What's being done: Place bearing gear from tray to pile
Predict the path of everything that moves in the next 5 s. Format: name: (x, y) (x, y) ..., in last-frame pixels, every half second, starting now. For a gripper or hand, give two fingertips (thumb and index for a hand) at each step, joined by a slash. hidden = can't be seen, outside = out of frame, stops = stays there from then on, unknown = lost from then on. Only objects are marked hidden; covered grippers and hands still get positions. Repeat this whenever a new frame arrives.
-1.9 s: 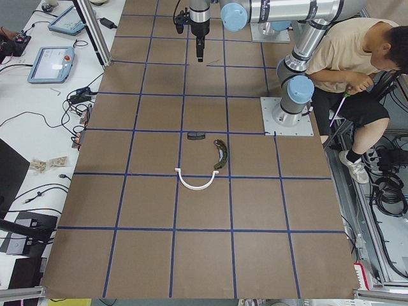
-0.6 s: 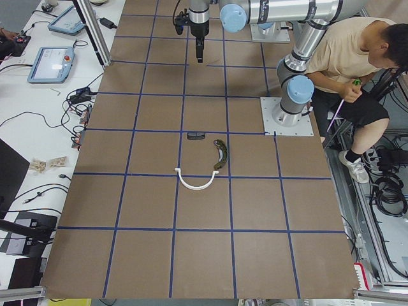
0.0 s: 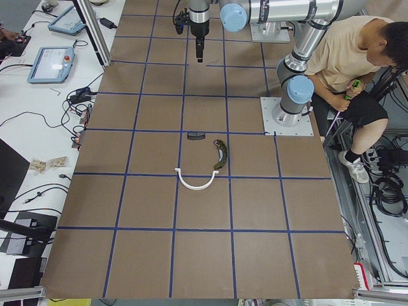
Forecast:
hand on the left: (348, 102)/(347, 108) (351, 102)/(349, 107) (351, 102)/(349, 107) (350, 103)/(348, 108) (349, 104)/(347, 110) (348, 106)/(346, 111) (347, 107)/(346, 112) (345, 116)/(343, 121) (345, 116)/(343, 121) (345, 114)/(343, 119) (346, 112)/(344, 118)
hand on the right: (353, 84)/(353, 89) (354, 83)/(357, 90) (355, 83)/(357, 90) (355, 84)/(357, 91) (354, 84)/(356, 91) (354, 85)/(356, 91) (353, 85)/(355, 92) (349, 93)/(351, 98) stops
robot's right gripper: outside outside outside outside outside outside outside (184, 11)/(183, 8) (189, 42)/(189, 39) (200, 65)/(201, 62) (197, 65)/(198, 60)

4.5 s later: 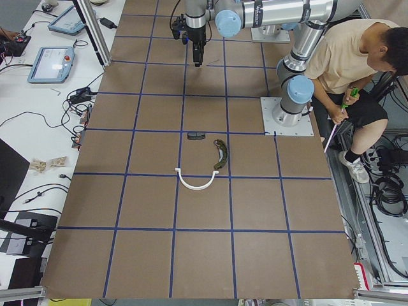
small black bearing gear: hidden hidden (199, 69) (199, 69) (199, 69) (199, 69) (199, 69) (199, 69) (196, 75) (190, 92) (183, 110)
hand on the left: (345, 114)/(343, 119) (346, 112)/(344, 117) (347, 111)/(345, 116) (346, 112)/(345, 117) (345, 116)/(343, 121) (343, 120)/(341, 125) (342, 123)/(340, 129) (341, 125)/(339, 131) (344, 118)/(343, 123) (354, 92)/(355, 93) (364, 65)/(368, 63)
hand on the right: (349, 92)/(351, 98) (351, 91)/(352, 96) (352, 89)/(354, 95) (352, 90)/(354, 97) (350, 93)/(352, 99) (348, 96)/(349, 102) (346, 99)/(348, 105) stops
robot's left gripper: (198, 67)/(198, 54) (198, 70)/(198, 57) (195, 68)/(195, 55) (192, 65)/(193, 53) (192, 67)/(194, 56) (194, 75)/(196, 65) (197, 75)/(200, 66) (199, 73)/(201, 68) (196, 71)/(197, 69) (182, 77)/(182, 73) (179, 105)/(180, 101)
robot's right gripper: (200, 66)/(201, 64) (196, 64)/(197, 59) (188, 42)/(185, 34) (189, 13)/(182, 6) outside outside outside outside outside outside outside

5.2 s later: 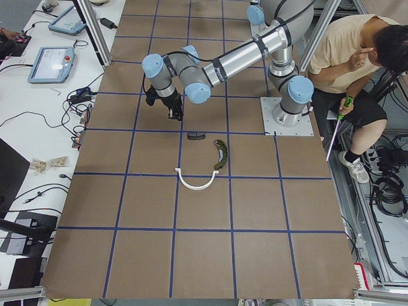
small black bearing gear: (180, 119) (187, 133) (195, 147) (196, 148) stops
small black bearing gear: hidden hidden (192, 32) (199, 50) (204, 67) (204, 69) (204, 72) stops
hand on the left: (368, 53)/(374, 48) (369, 52)/(375, 47) (370, 51)/(375, 45) (369, 51)/(375, 45) (368, 53)/(374, 48) (362, 70)/(365, 69) (356, 87)/(357, 90) (351, 103)/(350, 109) (351, 103)/(349, 109) (351, 101)/(351, 107) (352, 98)/(354, 104)
robot's left gripper: (181, 120)/(182, 116) (189, 141)/(190, 136) (196, 148)/(197, 144) (198, 150)/(199, 145) (190, 147)/(193, 134) (179, 116)/(182, 102) (180, 85)/(182, 73) (190, 77)/(190, 65) (198, 79)/(198, 68) (201, 79)/(201, 69) (202, 79)/(202, 71)
robot's right gripper: outside (193, 6)/(191, 5) (192, 33)/(191, 32) (203, 58)/(202, 57) (203, 67)/(203, 64) (189, 48)/(190, 40) (185, 13)/(184, 5) outside outside outside outside

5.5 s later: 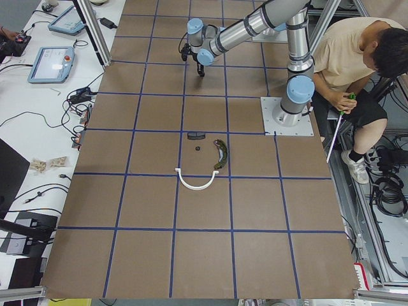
small black bearing gear: (203, 74) (189, 77) (184, 94) (184, 119) (187, 140) (192, 146) (195, 150) (197, 151) stops
hand on the left: (352, 95)/(356, 102) (353, 94)/(358, 102) (353, 93)/(358, 102) (352, 93)/(356, 102) (351, 93)/(355, 102) (355, 93)/(360, 100) (360, 93)/(365, 98) (358, 93)/(363, 100) stops
hand on the right: (346, 102)/(345, 110) (346, 100)/(345, 108) (346, 100)/(345, 107) (346, 100)/(344, 108) (350, 95)/(351, 104) (354, 92)/(357, 99) (356, 90)/(361, 95) (355, 90)/(358, 96) (353, 90)/(355, 98) stops
robot's left gripper: (202, 77)/(202, 74) (190, 78)/(190, 75) (180, 95)/(180, 92) (187, 126)/(187, 122) (191, 142)/(192, 138) (194, 150)/(195, 145) (197, 151)/(198, 147) (198, 154)/(198, 150) (198, 155)/(199, 149) (194, 155)/(197, 139) (179, 123)/(183, 107)

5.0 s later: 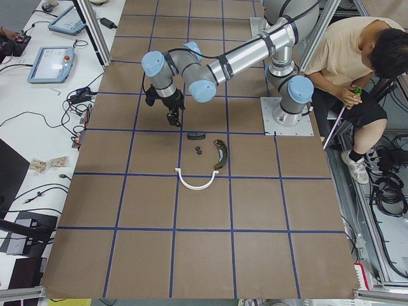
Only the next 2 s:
hand on the left: (356, 91)/(361, 101) (356, 91)/(361, 100) (356, 91)/(361, 100) (361, 86)/(365, 98) (366, 82)/(368, 96)
hand on the right: (353, 90)/(354, 98) (353, 90)/(354, 98) (352, 90)/(353, 98) (348, 95)/(349, 102) (345, 99)/(344, 105)
robot's left gripper: (180, 127)/(184, 111) (180, 80)/(182, 67) (190, 60)/(193, 47) (200, 56)/(202, 44) (198, 60)/(201, 48)

